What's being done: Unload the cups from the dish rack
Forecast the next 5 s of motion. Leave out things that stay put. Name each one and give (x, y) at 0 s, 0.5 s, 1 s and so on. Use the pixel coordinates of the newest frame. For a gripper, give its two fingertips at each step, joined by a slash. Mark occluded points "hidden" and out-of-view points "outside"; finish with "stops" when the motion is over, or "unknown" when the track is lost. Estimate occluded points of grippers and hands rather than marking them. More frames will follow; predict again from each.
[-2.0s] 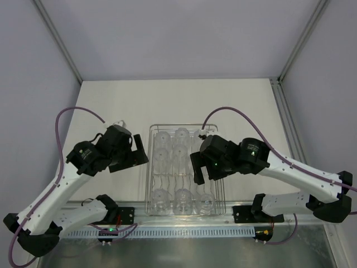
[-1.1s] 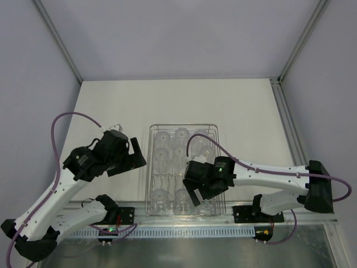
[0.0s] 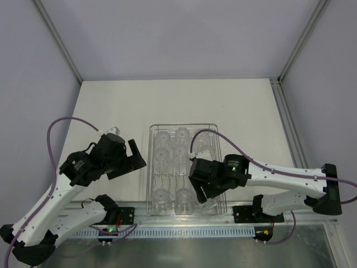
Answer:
clear plastic cup: (209, 202) (207, 183) (200, 170) (187, 159) (178, 160) (159, 154) hidden (118, 162) (124, 159) stops
robot's left gripper: (125, 171)/(145, 163) (153, 165)/(167, 158) (174, 158)/(176, 151) (177, 159)/(176, 152) (175, 157)/(174, 156) (162, 148)/(162, 148) (120, 150)/(120, 150) (120, 158)/(120, 158) (129, 156)/(130, 156) (125, 158)/(137, 154) (120, 153)/(139, 143)
robot's right gripper: (200, 199)/(214, 191) (206, 185)/(220, 178) (204, 169)/(215, 163) (185, 162)/(196, 155) (175, 160)/(184, 154) (180, 161)/(194, 154) (187, 167)/(208, 160) (182, 196)/(201, 185) (174, 203)/(192, 191) (174, 204)/(192, 192) (179, 199)/(192, 191)

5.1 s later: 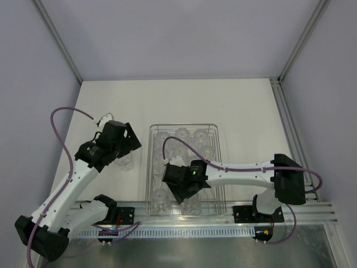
clear plastic cup: (191, 203) (192, 203) (194, 199) (198, 184) (200, 164) (187, 160) (181, 155) (173, 148) (160, 137) (126, 134) (117, 133)
robot's left gripper: (119, 152)/(138, 142) (117, 156)/(136, 146) (119, 157)/(137, 147) (130, 151)/(147, 142) (162, 146)/(162, 137) (163, 148)/(161, 144) (167, 151)/(167, 146) (169, 150)/(169, 150) (158, 136)/(158, 136) (135, 133)/(136, 133) (126, 134)/(126, 134)
robot's right gripper: (179, 199)/(192, 191) (178, 200)/(194, 189) (187, 203)/(200, 195) (191, 171)/(206, 166) (192, 163)/(200, 164) (185, 150)/(191, 154) (178, 147)/(184, 151) (172, 141)/(178, 145) (173, 144)/(184, 147) (180, 169)/(199, 164) (164, 202)/(182, 188)

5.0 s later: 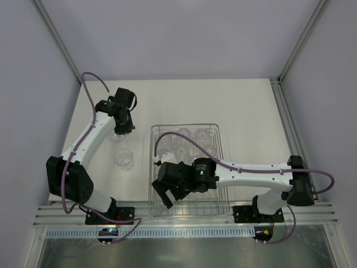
clear plastic cup: (117, 133) (118, 145) (120, 145) (120, 145) (120, 145) (120, 145) (120, 145) (120, 145) (120, 145) hidden hidden
clear plastic cup: (163, 202) (163, 202) (163, 202) (165, 200) (173, 179) (180, 157) (187, 154) (192, 151) (185, 150) (182, 147) (177, 143)
robot's left gripper: (126, 133)/(126, 133) (127, 145)/(130, 144) (120, 145)/(137, 141) (115, 136)/(135, 128) (147, 147)/(155, 137) (165, 151)/(163, 144) (168, 152)/(169, 144) (168, 151)/(170, 144) (179, 153)/(181, 145) (181, 145)/(182, 142) (178, 137)/(178, 137)
robot's right gripper: (165, 202)/(183, 187) (157, 208)/(173, 192) (156, 210)/(169, 195) (160, 206)/(170, 194) (186, 168)/(196, 163) (183, 155)/(188, 157) (183, 152)/(187, 154) (195, 144)/(202, 146) (186, 141)/(193, 145) (184, 144)/(189, 148) (183, 149)/(191, 153)

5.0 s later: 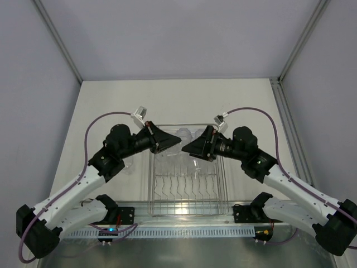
clear plastic cup: (178, 144) (151, 126) (130, 114) (125, 126) (126, 129) (126, 130) (126, 130) hidden hidden (126, 130) (126, 130)
clear plastic cup: (195, 166) (195, 166) (195, 166) (195, 166) (195, 166) (195, 166) (200, 163) (203, 157) (202, 151) (203, 141) (207, 141)
robot's left gripper: (179, 139)/(180, 138) (145, 111)/(145, 110) (135, 114)/(136, 114) (131, 126)/(132, 126) (125, 132)/(139, 130) (120, 122)/(138, 116) (116, 125)/(136, 116) (149, 139)/(159, 128) (172, 146)/(174, 131) (189, 148)/(188, 129) (188, 143)/(185, 125)
robot's right gripper: (183, 148)/(190, 153) (194, 155)/(208, 157) (207, 168)/(226, 166) (195, 172)/(214, 165) (187, 168)/(205, 161) (188, 172)/(204, 167) (190, 165)/(207, 161) (193, 149)/(206, 152) (188, 145)/(197, 149) (191, 143)/(199, 143) (198, 140)/(205, 137)

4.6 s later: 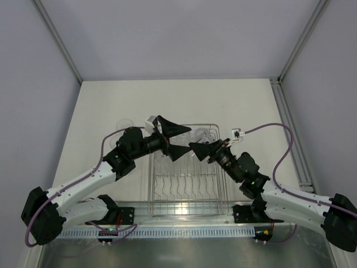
clear plastic cup: (202, 141) (209, 141) (209, 141) (205, 142) (206, 137) (204, 130) (162, 113) (123, 101) (114, 108) (116, 115) (117, 117)
robot's left gripper: (191, 147)/(191, 129) (187, 143)/(184, 125) (199, 144)/(198, 125) (204, 139)/(203, 133) (206, 138)/(205, 136) (195, 122)/(195, 121) (147, 84)/(147, 84) (128, 95)/(128, 95) (120, 102)/(120, 101) (124, 110)/(125, 110) (118, 115)/(130, 111)
robot's right gripper: (190, 143)/(198, 142) (200, 140)/(207, 137) (194, 145)/(200, 139) (195, 143)/(199, 135) (198, 144)/(202, 136) (208, 144)/(214, 136) (208, 140)/(222, 135) (200, 145)/(218, 140) (200, 146)/(220, 142) (184, 147)/(202, 139) (174, 159)/(191, 149)

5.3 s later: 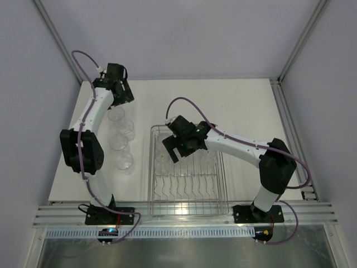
clear plastic cup: (182, 156) (182, 156) (187, 155) (188, 141) (184, 135) (181, 134) (172, 138) (161, 135) hidden (102, 156) (106, 153)
robot's left gripper: (112, 108)/(128, 102) (106, 114)/(124, 106) (106, 119)/(123, 110) (133, 128)/(145, 120) (156, 135)/(157, 136) (169, 140)/(173, 140) (175, 137)/(177, 137) (155, 128)/(156, 128) (104, 150)/(105, 149) (108, 156)/(109, 155) (114, 151)/(115, 151)
robot's right gripper: (174, 160)/(190, 150) (174, 157)/(185, 150) (180, 158)/(192, 152) (183, 133)/(194, 133) (182, 128)/(185, 135) (181, 123)/(182, 130) (172, 128)/(174, 135) (172, 122)/(180, 130) (172, 154)/(189, 149) (167, 170)/(184, 159) (163, 170)/(179, 158)

